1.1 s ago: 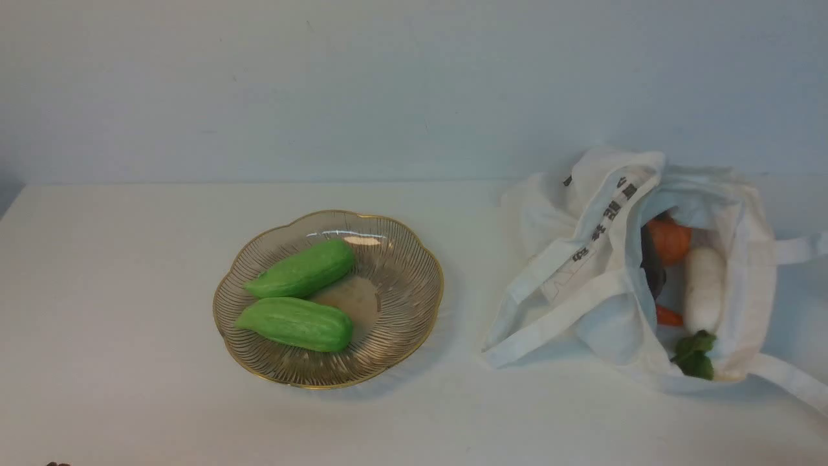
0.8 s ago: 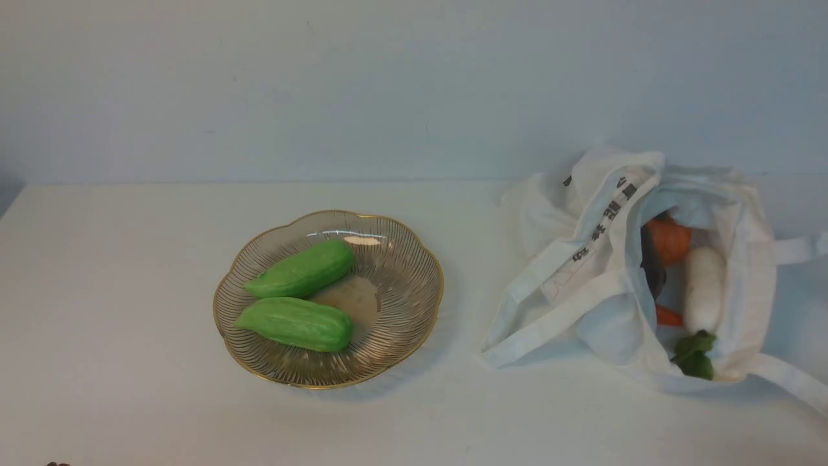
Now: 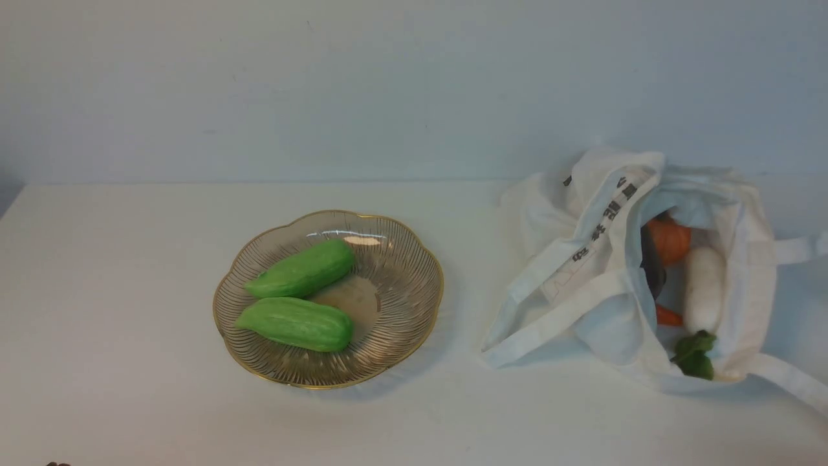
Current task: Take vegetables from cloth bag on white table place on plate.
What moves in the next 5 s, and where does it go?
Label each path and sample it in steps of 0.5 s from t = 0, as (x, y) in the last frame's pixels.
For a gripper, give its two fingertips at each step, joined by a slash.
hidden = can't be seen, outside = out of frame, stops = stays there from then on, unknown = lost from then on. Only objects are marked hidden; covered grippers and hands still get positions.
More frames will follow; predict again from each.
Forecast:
purple eggplant: (648, 254) (648, 254) (648, 254) (648, 254) (648, 254) (648, 255) (648, 262) (653, 281) (707, 253) (614, 212) (415, 236)
robot's right gripper: outside outside outside outside (770, 249)/(770, 249) (660, 249)/(695, 248) (621, 269)/(674, 270) (625, 282)/(658, 281) (682, 261)/(723, 262) (602, 220)/(640, 218) (383, 245)/(419, 236)

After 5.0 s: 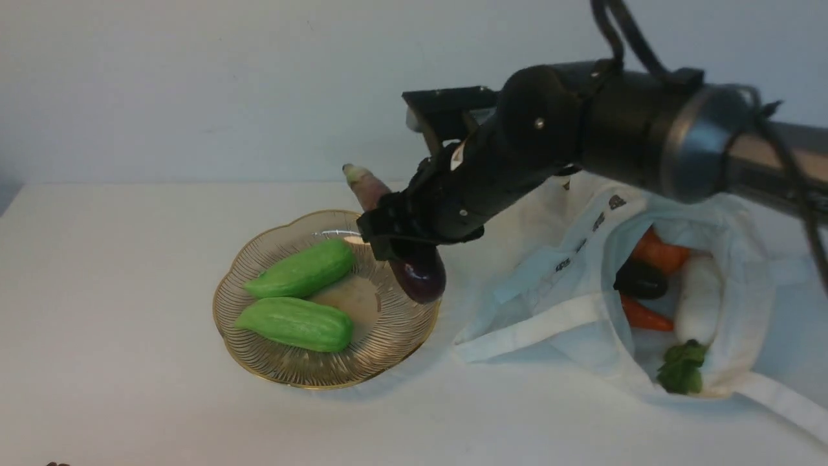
purple eggplant: (401, 238) (373, 295) (365, 303) stops
robot's right gripper: (381, 248)/(417, 238) (360, 259)/(418, 245) (503, 75)/(514, 71) outside outside outside outside outside outside outside outside

